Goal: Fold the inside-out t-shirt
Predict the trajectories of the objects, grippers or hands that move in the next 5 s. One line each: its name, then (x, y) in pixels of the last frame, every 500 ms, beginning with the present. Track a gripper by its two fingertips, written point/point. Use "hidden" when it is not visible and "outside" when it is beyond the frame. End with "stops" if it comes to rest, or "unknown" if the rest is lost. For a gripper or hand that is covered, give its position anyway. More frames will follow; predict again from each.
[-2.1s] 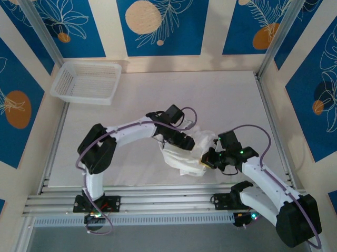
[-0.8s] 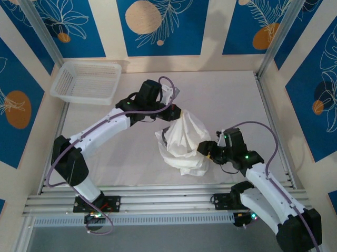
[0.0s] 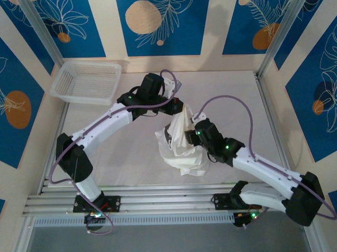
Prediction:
robot's left gripper: (184, 107)/(184, 107) (179, 104)/(179, 104) (164, 117)/(170, 121) (178, 127)/(181, 129) (184, 121)/(184, 121) (184, 121)/(184, 121) (171, 120)/(171, 120) (158, 123)/(166, 127) (172, 124)/(177, 136) (180, 117)/(180, 117) (180, 116)/(180, 116)
robot's right gripper: (189, 130)/(200, 126) (180, 128)/(180, 128) (186, 118)/(186, 118) (185, 116)/(185, 116) (196, 116)/(199, 118) (182, 130)/(189, 130) (185, 129)/(185, 129) (185, 136)/(185, 136) (183, 140)/(183, 140) (187, 148)/(189, 147) (177, 127)/(186, 120)

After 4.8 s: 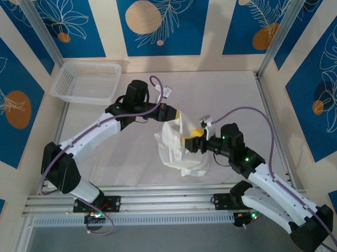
robot's left gripper: (180, 115)/(180, 115) (178, 112)/(178, 112) (165, 113)/(170, 115) (170, 124)/(173, 128) (177, 126)/(180, 129) (169, 115)/(169, 115) (170, 111)/(170, 111) (176, 115)/(176, 115) (173, 116)/(173, 116) (167, 126)/(172, 129) (178, 133)/(181, 133)
robot's right gripper: (183, 138)/(192, 132) (174, 127)/(174, 127) (182, 126)/(182, 126) (184, 126)/(184, 126) (183, 127)/(183, 127) (191, 127)/(191, 127) (189, 129)/(196, 126) (175, 118)/(184, 111) (184, 125)/(184, 125) stops

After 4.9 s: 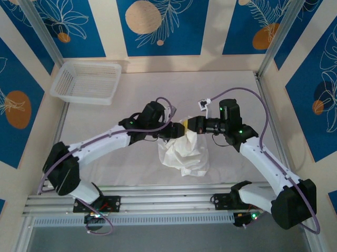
robot's left gripper: (177, 132)/(184, 132) (175, 129)/(176, 128) (178, 131)/(178, 131) (180, 136)/(183, 137) (179, 131)/(179, 131) (182, 135)/(182, 135) (185, 133)/(185, 133) stops
robot's right gripper: (184, 123)/(184, 123) (198, 126)/(199, 126) (200, 125)/(200, 126) (197, 127)/(197, 127) (203, 128)/(205, 130) (202, 136)/(206, 137) (206, 139)/(216, 141) (202, 133)/(213, 136) (216, 136)/(222, 139) (206, 141)/(215, 145) (215, 139)/(215, 139)

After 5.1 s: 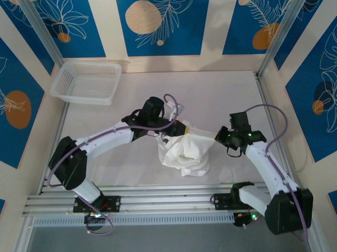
white t-shirt: (185, 148) (192, 151) (194, 152) (193, 152) (178, 132) (172, 136) stops
robot's left gripper: (188, 131)/(188, 131) (226, 153)/(226, 153) (195, 130)/(201, 143) (138, 123)/(152, 125) (133, 118)/(146, 117) (140, 114)/(151, 115) (153, 121)/(165, 123) (164, 135)/(173, 136) (157, 128)/(165, 128) (164, 131)/(164, 131) (159, 113)/(159, 113)
robot's right gripper: (220, 137)/(220, 137) (244, 107)/(250, 112) (196, 115)/(206, 117) (171, 128)/(171, 128) (175, 82)/(175, 82) (189, 125)/(189, 125) (192, 125)/(201, 127) (184, 129)/(185, 129) (198, 136)/(204, 137) (172, 134)/(180, 133) (195, 145)/(196, 145)

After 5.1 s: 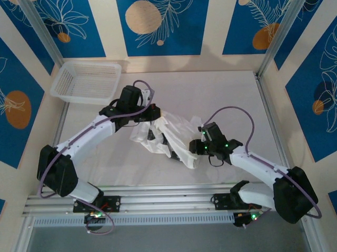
robot's left gripper: (160, 113)/(160, 113) (167, 119)/(167, 119) (157, 113)/(157, 113) (152, 123)/(158, 124) (170, 133)/(177, 134) (175, 128)/(175, 128) (178, 124)/(178, 124) (178, 123)/(178, 123) (155, 116)/(158, 116) (160, 127)/(165, 129) (172, 124)/(179, 127)
robot's right gripper: (192, 146)/(198, 146) (174, 125)/(184, 117) (172, 123)/(172, 123) (184, 121)/(184, 121) (184, 121)/(184, 121) (190, 120)/(190, 120) (198, 121)/(200, 120) (181, 130)/(187, 129) (181, 127)/(181, 127) (184, 129)/(184, 129) (184, 130)/(184, 130)

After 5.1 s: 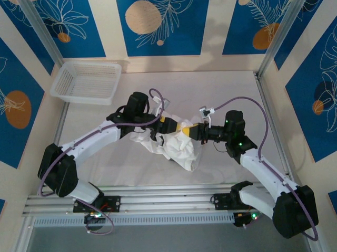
robot's left gripper: (172, 124)/(180, 127) (178, 124)/(178, 124) (180, 116)/(180, 116) (179, 111)/(179, 111) (179, 111)/(179, 111) (155, 116)/(163, 116) (176, 130)/(180, 134) (172, 123)/(179, 126) (174, 121)/(174, 121) (177, 128)/(177, 128) (178, 128)/(178, 128)
robot's right gripper: (183, 130)/(183, 130) (184, 129)/(184, 129) (182, 133)/(187, 129) (174, 123)/(181, 121) (174, 117)/(179, 117) (181, 114)/(181, 114) (181, 117)/(181, 117) (180, 118)/(180, 118) (188, 115)/(189, 115) (198, 131)/(199, 131) (180, 135)/(184, 139)

